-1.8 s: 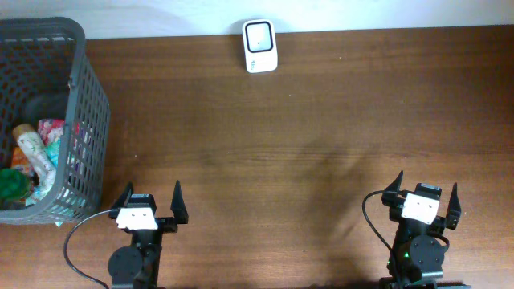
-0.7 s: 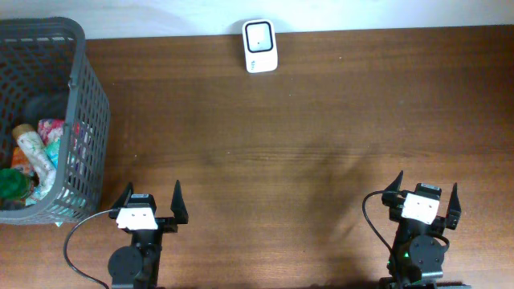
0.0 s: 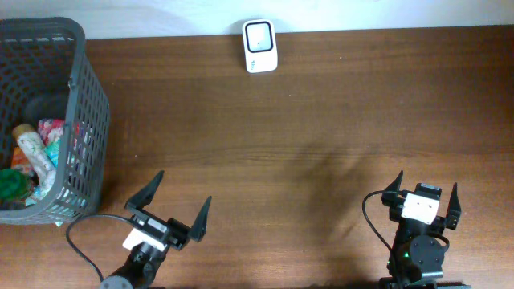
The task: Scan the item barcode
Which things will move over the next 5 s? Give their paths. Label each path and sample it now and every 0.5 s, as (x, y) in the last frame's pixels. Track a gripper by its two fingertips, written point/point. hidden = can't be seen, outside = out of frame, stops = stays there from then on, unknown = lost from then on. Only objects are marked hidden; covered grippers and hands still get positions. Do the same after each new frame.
white tube with gold cap: (37, 157) (37, 157) (37, 157) (37, 157) (37, 157) (37, 157) (37, 157) (37, 157) (36, 156) (32, 148) (6, 111)
robot's left gripper: (162, 171)/(206, 193) (125, 158)/(183, 183) (88, 117)/(148, 120) outside/(47, 67) (5, 155)/(41, 123) outside/(30, 143) (2, 174)/(24, 154) (33, 163)/(49, 151) (41, 164)/(49, 158) (18, 135)/(18, 135) outside

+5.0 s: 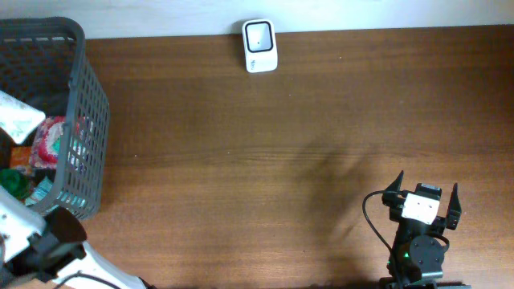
white tube with gold cap: (6, 111) (90, 50) (231, 76) (284, 114) (287, 122) (290, 124) (296, 125) (315, 127) stops
robot's left gripper: outside (78, 25)/(78, 25) (231, 64)/(231, 64) (288, 103)/(288, 103) (288, 113)/(296, 113) (273, 113)/(297, 114) (291, 129)/(297, 130) (314, 133)/(323, 134) (291, 107)/(317, 104) (136, 31)/(172, 24) (14, 105)/(46, 79)

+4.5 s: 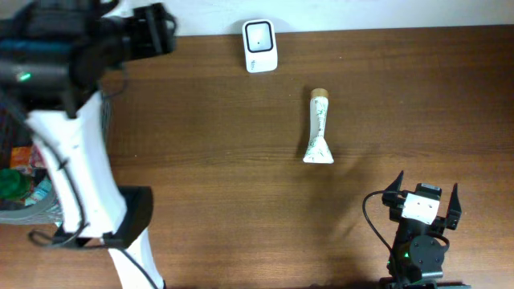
small teal tissue pack: hidden hidden hidden (62, 147) (56, 150) (23, 105) (115, 58) (245, 90) (273, 117) (295, 139) (299, 139)
robot's left gripper: (136, 31)/(172, 24) (14, 105)/(46, 79) (35, 152)/(54, 128) (61, 148)/(80, 128) (77, 154)/(77, 154) (15, 92)/(15, 92) (115, 57)/(115, 57) (250, 88)/(250, 88) (295, 129)/(301, 129) (285, 129)/(300, 130) (271, 133)/(273, 134)

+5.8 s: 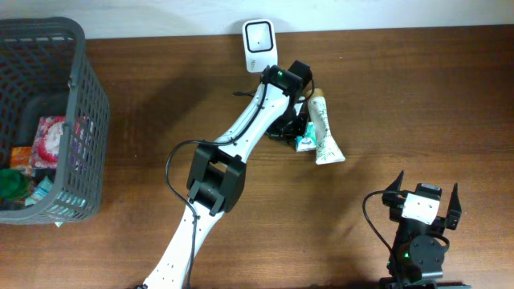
red and purple floral packet: (58, 143) (58, 143) (58, 143) (58, 143) (58, 143) (58, 143) (58, 143) (59, 144) (42, 114) (50, 48) (179, 37)
robot's left gripper: (293, 143)/(296, 143) (250, 81)/(275, 79) (177, 50)/(227, 50) outside/(20, 67) outside/(17, 90) (21, 138)/(62, 123) (51, 146)/(86, 142) (65, 151)/(90, 152) (71, 149)/(73, 148) (38, 30)/(40, 29) (195, 38)/(198, 37)

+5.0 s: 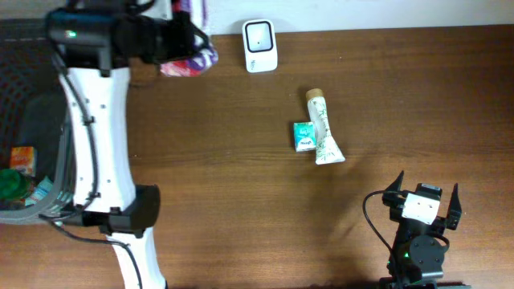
red and purple floral packet: (188, 36) (238, 91) (265, 125) (275, 132) stops
robot's left gripper: (202, 41)/(205, 41) (250, 111)/(251, 111) (274, 130)/(282, 129) (224, 89)/(265, 80) (63, 86)/(106, 55) outside/(14, 96) (7, 165)/(37, 124) (25, 190)/(55, 156) (34, 209)/(59, 175) (39, 203)/(67, 173) (55, 207)/(68, 194)

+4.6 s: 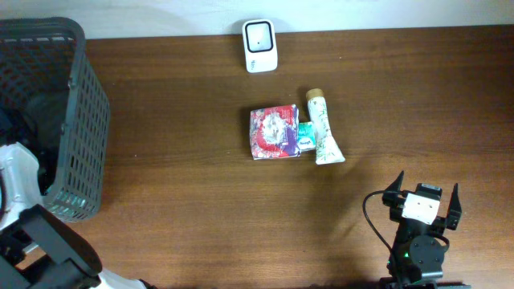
mint green wipes packet: (48, 198) (50, 192) (66, 165) (142, 61) (213, 99) (234, 129) (233, 132) stops
robot's left gripper: (39, 205)/(67, 175) (55, 207)/(67, 194) (40, 159)/(43, 156) (99, 44)/(103, 42) (229, 112)/(233, 111) (224, 123)/(245, 122) (117, 52)/(166, 36) outside/(33, 85) outside/(20, 162) outside/(22, 165) (8, 198)/(35, 166)

